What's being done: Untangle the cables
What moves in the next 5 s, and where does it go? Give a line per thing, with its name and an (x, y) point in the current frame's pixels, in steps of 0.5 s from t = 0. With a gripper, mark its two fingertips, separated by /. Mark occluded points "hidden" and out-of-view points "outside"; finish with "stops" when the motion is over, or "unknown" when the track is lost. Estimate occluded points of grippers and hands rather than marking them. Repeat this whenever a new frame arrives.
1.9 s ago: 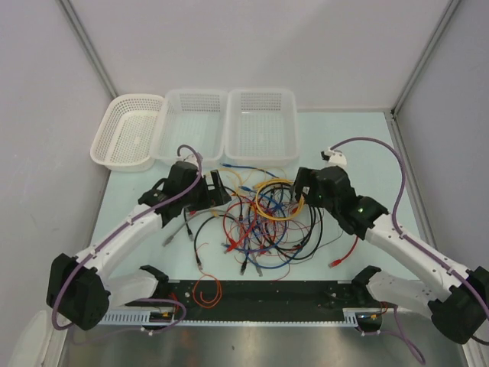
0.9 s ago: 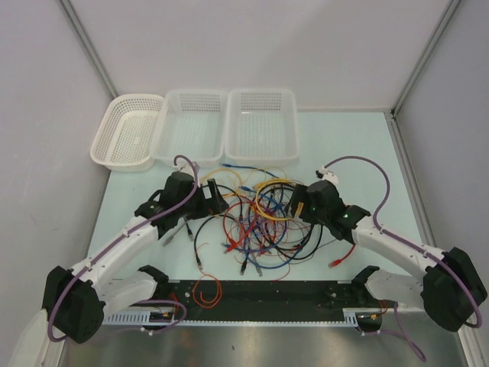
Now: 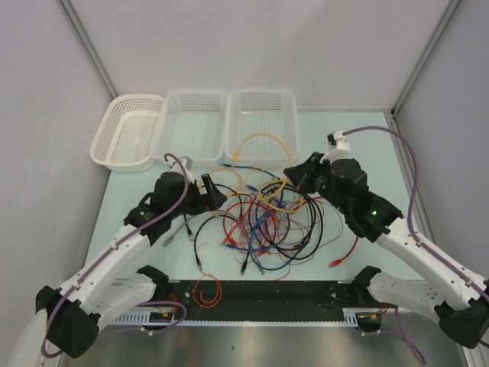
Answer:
yellow ethernet cable: (264, 164) (255, 134) (275, 136) (268, 134) (269, 117) (256, 120) (253, 139) (253, 134) (258, 107) (264, 127) (265, 130)
robot's left gripper: (203, 202)/(225, 197) (215, 163)/(234, 169) (210, 191)/(231, 191) (202, 205)/(224, 203) (204, 209)/(226, 206) (205, 208)/(227, 205) (207, 210)/(228, 207) (208, 211)/(229, 208) (208, 213)/(229, 210) (208, 213)/(230, 210) (233, 198)/(253, 196)
robot's right gripper: (287, 170)/(287, 170) (286, 139)/(286, 139) (291, 138)/(291, 138) (282, 129)/(282, 129) (282, 89)/(282, 89) (272, 112)/(272, 112) (271, 131)/(271, 131) (269, 138)/(269, 138) (278, 107)/(278, 107) (270, 110)/(289, 118) (279, 164)/(297, 165)

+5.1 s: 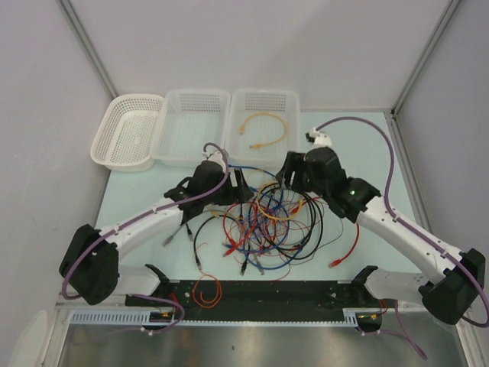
yellow ethernet cable: (222, 190) (222, 190) (222, 190) (222, 190) (221, 168) (235, 170) (252, 176) (258, 168) (269, 158) (274, 148) (272, 127)
grey ethernet cable: (205, 224) (205, 224) (205, 224) (205, 224) (202, 209) (228, 199) (255, 193) (253, 188) (252, 186) (257, 194) (258, 196)
short black ethernet cable: (212, 206) (212, 206) (212, 206) (212, 206) (214, 195) (223, 186) (230, 184) (232, 184) (236, 185) (242, 188) (243, 189)
robot's left gripper: (232, 196)/(252, 193) (197, 189)/(217, 181) (193, 203)/(208, 197) (201, 200)/(201, 200) (195, 170)/(195, 170) (218, 168)/(218, 168) (224, 182)/(224, 182) (224, 183)/(226, 184) (201, 185)/(223, 186) (200, 197)/(222, 196) (200, 201)/(222, 200)
robot's right gripper: (278, 175)/(296, 176) (285, 194)/(304, 194) (288, 196)/(307, 196) (290, 196)/(309, 197) (293, 193)/(311, 194) (282, 181)/(300, 180) (273, 169)/(288, 168) (277, 166)/(278, 165) (295, 154)/(295, 154) (295, 152)/(295, 152) (296, 129)/(296, 129)

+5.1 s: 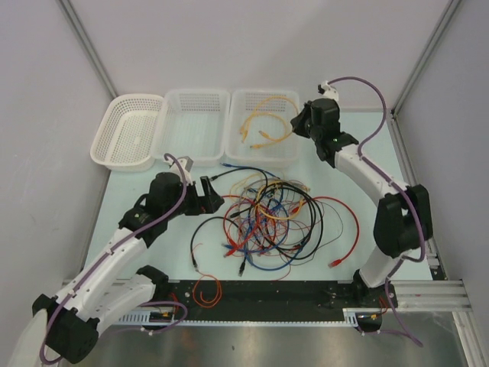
thin yellow wire: (246, 189) (246, 189) (246, 189) (246, 189) (246, 189) (244, 189) (232, 171) (218, 123) (235, 125) (261, 131) (263, 131)
thin yellow wire: (246, 206) (246, 206) (246, 206) (246, 206) (246, 206) (246, 206) (243, 204) (234, 201) stops
robot's left gripper: (201, 201)/(222, 200) (205, 201)/(226, 200) (236, 209)/(256, 210) (228, 189)/(248, 185) (225, 201)/(239, 197) (228, 202)/(228, 202) (212, 150)/(212, 150) (201, 106)/(201, 106) (220, 102)/(220, 102) (253, 93)/(253, 93) (240, 87)/(255, 83)
robot's right gripper: (294, 121)/(294, 121) (279, 115)/(301, 121) (290, 168)/(311, 170) (294, 185)/(315, 188) (297, 187)/(318, 190) (297, 190)/(317, 192) (295, 184)/(315, 186) (288, 177)/(306, 177) (288, 172)/(306, 170) (309, 171)/(328, 172) (310, 172)/(329, 175)

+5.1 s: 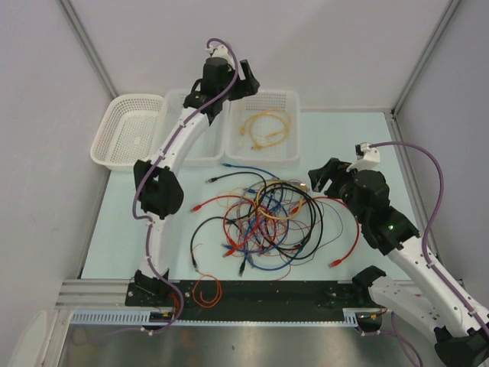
yellow ethernet cable: (280, 200) (280, 200) (280, 200) (280, 200) (280, 200) (280, 200) (280, 200) (279, 200) (276, 201) (269, 208) (270, 197)
robot's left gripper: (238, 89)/(258, 84) (237, 137)/(258, 137) (226, 202)/(241, 201) (231, 202)/(245, 201) (226, 212)/(241, 211) (223, 214)/(238, 213) (223, 214)/(238, 212) (220, 217)/(236, 215) (217, 218)/(233, 216) (214, 199)/(234, 197) (237, 185)/(252, 195)
robot's right gripper: (310, 172)/(330, 175) (306, 176)/(325, 179) (297, 188)/(315, 191) (285, 212)/(301, 213) (281, 218)/(297, 223) (287, 214)/(287, 214) (283, 215)/(296, 222) (282, 211)/(290, 218) (286, 210)/(286, 210) (287, 211)/(287, 211) (287, 198)/(287, 198)

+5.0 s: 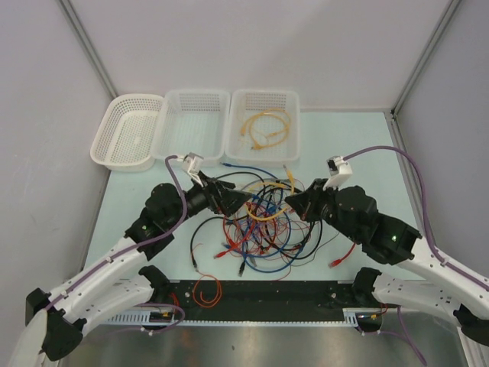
yellow ethernet cable: (270, 197) (267, 196) (264, 186) (251, 155) (255, 124) (265, 126) (269, 135) stops
robot's left gripper: (235, 185)/(251, 193) (264, 203)/(276, 224) (272, 208)/(272, 208) (265, 147)/(265, 147) (271, 130)/(271, 130) (266, 109)/(283, 106) (247, 113)/(272, 113) (207, 204)/(227, 201) (217, 205)/(233, 199) (229, 193)/(243, 186) (236, 193)/(243, 189)
robot's right gripper: (287, 198)/(287, 198) (283, 195)/(283, 195) (280, 190)/(284, 190) (295, 190)/(310, 192) (305, 194)/(321, 196) (313, 189)/(329, 191) (311, 193)/(327, 196) (299, 206)/(314, 209) (293, 209)/(308, 211) (294, 210)/(309, 212) (298, 210)/(313, 212)

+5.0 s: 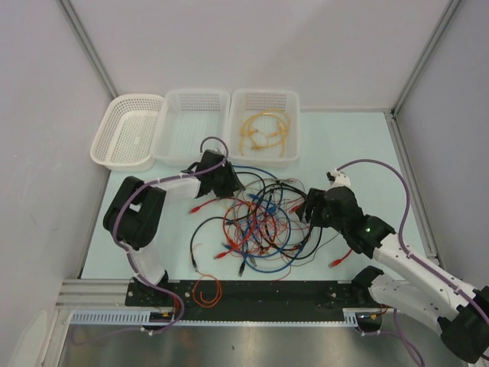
thin yellow wire: (234, 201) (231, 197) (221, 175) (229, 107) (230, 50) (256, 53) (264, 126) stops
robot's left gripper: (234, 195)/(244, 189) (235, 187)/(235, 187) (227, 151)/(227, 151) (237, 80)/(237, 80) (231, 5)/(231, 5) (258, 32)/(258, 32) (255, 59)/(270, 54) (245, 87)/(269, 84) (215, 201)/(236, 199) (203, 222)/(222, 217) (201, 223)/(220, 218)
robot's right gripper: (297, 210)/(312, 212) (300, 209)/(315, 212) (299, 207)/(313, 208) (305, 208)/(319, 210) (310, 208)/(325, 210) (315, 193)/(330, 195) (316, 192)/(331, 194) (317, 192)/(334, 195) (278, 221)/(293, 219) (266, 229)/(281, 226) (273, 217)/(273, 217)

